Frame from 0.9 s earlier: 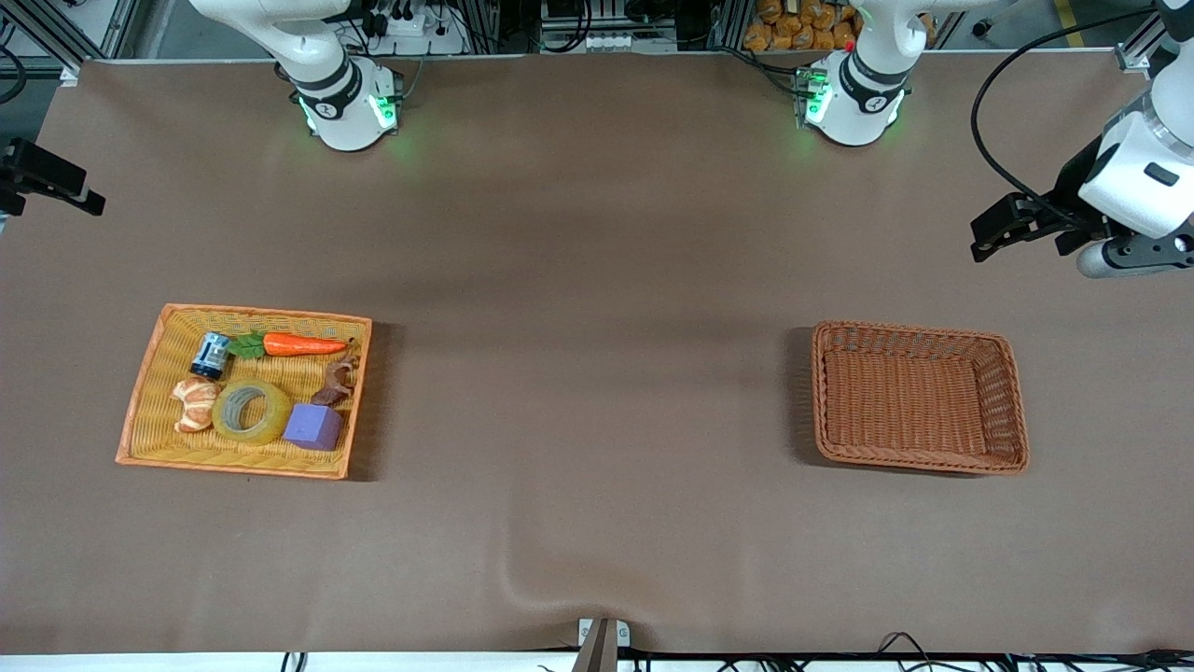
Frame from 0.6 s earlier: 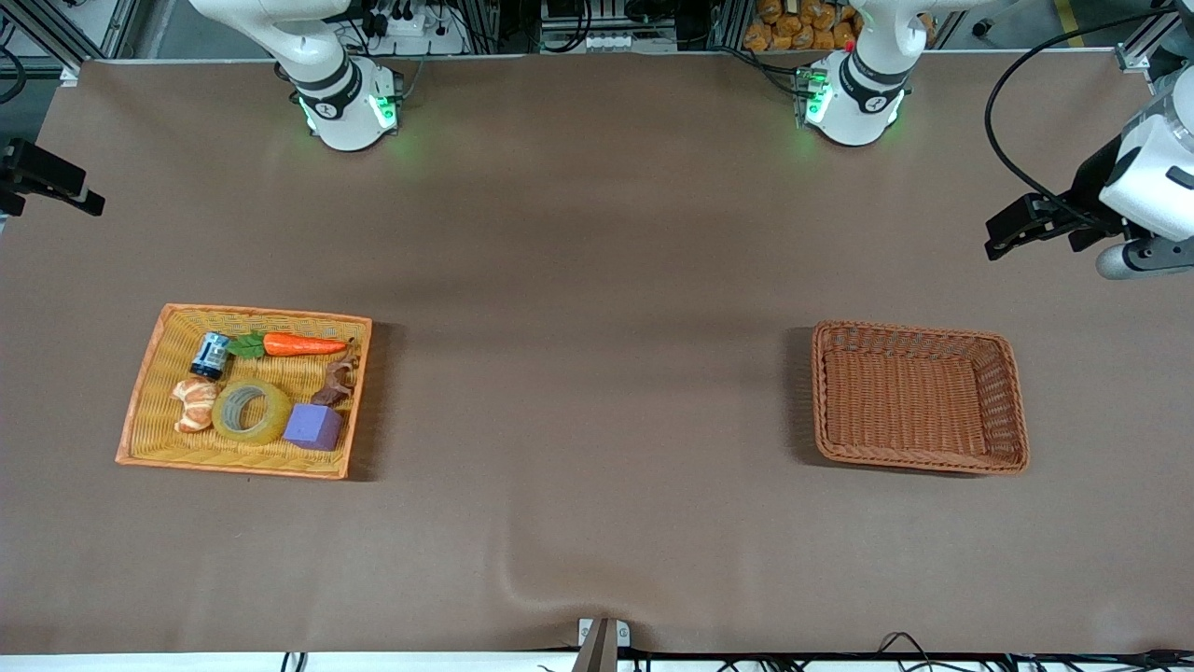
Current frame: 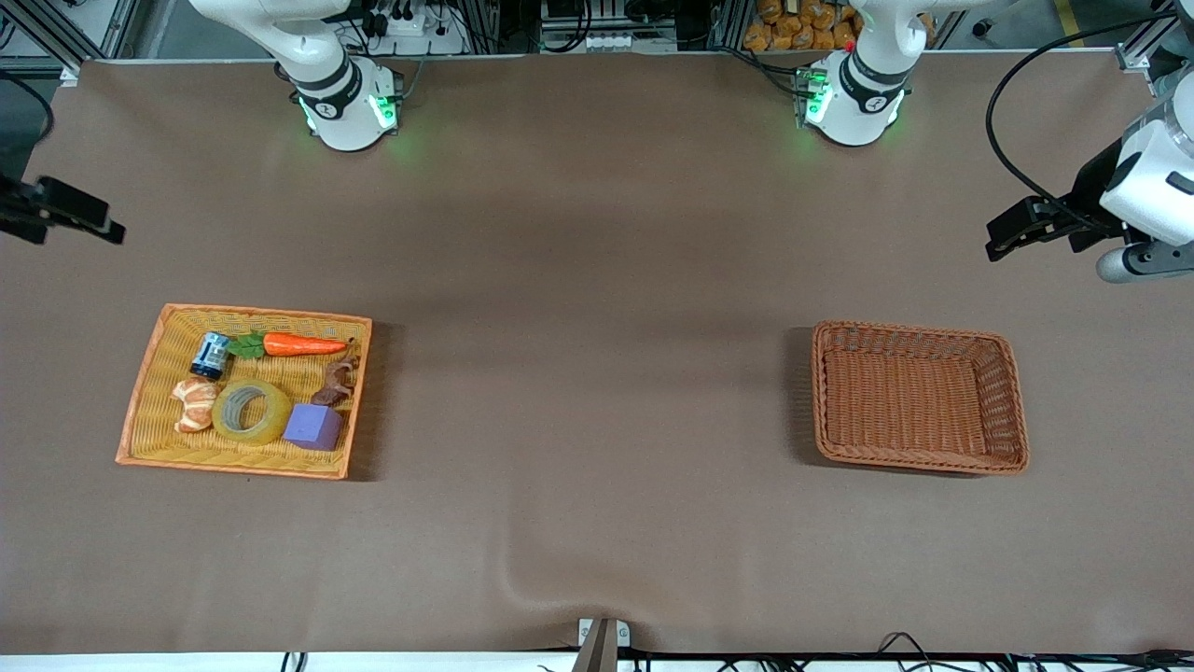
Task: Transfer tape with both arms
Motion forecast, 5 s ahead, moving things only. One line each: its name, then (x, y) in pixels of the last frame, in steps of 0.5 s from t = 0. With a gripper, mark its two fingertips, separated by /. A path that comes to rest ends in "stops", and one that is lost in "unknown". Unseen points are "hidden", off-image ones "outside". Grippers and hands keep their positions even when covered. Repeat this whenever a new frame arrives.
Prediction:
yellow tape roll: (252, 411) (252, 411) (252, 411) (252, 411) (252, 411) (245, 409) (418, 368) (546, 353) (612, 359) (645, 362) (645, 362)
robot's left gripper: (992, 256)/(1068, 246) (983, 271)/(1057, 262) (966, 300)/(1037, 292) (967, 315)/(1037, 307) (967, 316)/(1038, 308) (968, 322)/(1038, 314) (958, 338)/(1027, 330) (930, 364)/(996, 358) (904, 379)/(967, 374) (872, 380)/(935, 380) (760, 374)/(817, 370)
robot's right gripper: (45, 239)/(117, 239) (165, 356)/(227, 346) (210, 419)/(261, 396) (230, 420)/(274, 398) (260, 409)/(271, 404) (225, 392)/(237, 385) (426, 364)/(439, 360) (591, 351)/(604, 349) (658, 360)/(670, 358) (528, 366)/(581, 361) (316, 349)/(382, 334)

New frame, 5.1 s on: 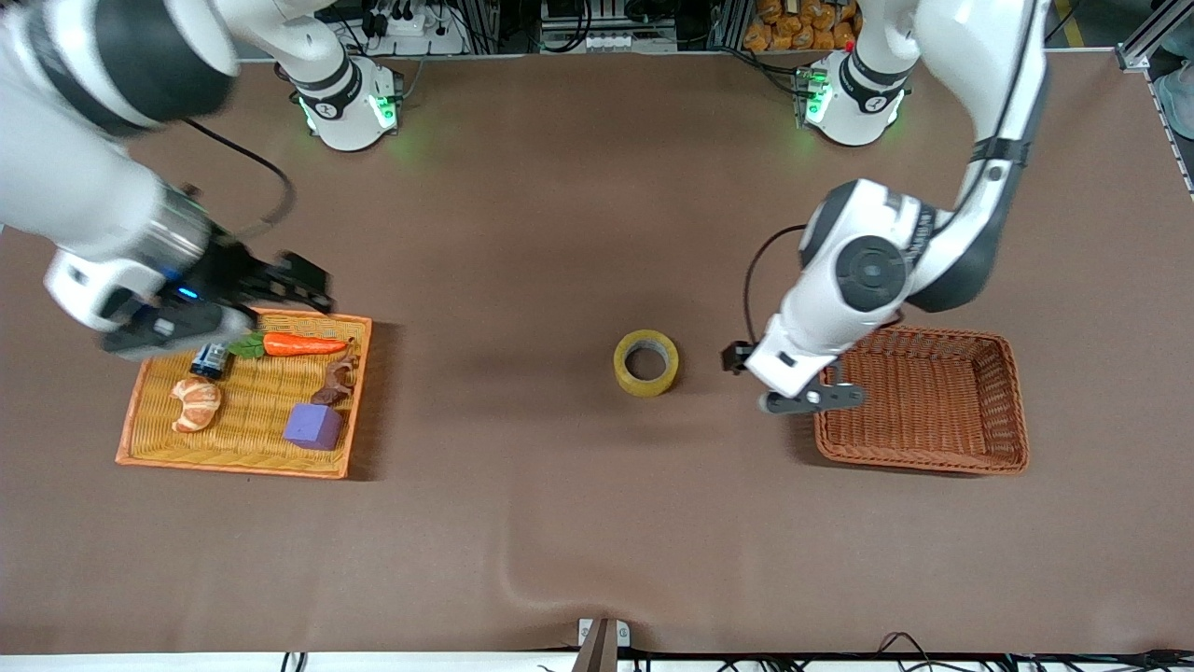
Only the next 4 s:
yellow tape roll: (645, 362) (645, 362) (645, 362) (667, 378) (801, 392) (899, 395) (914, 397) stops
robot's left gripper: (737, 369)/(793, 365) (662, 363)/(713, 358) (641, 359)/(688, 354) (674, 372)/(687, 371) (819, 397)/(832, 395) (946, 390)/(958, 389) (936, 413)/(969, 412) (1003, 393)/(1075, 393) (1024, 279)/(1106, 273)
robot's right gripper: (263, 327)/(329, 313) (81, 248)/(156, 243) (16, 224)/(93, 227) (44, 248)/(115, 249) (47, 241)/(122, 240) (3, 209)/(81, 212) stops

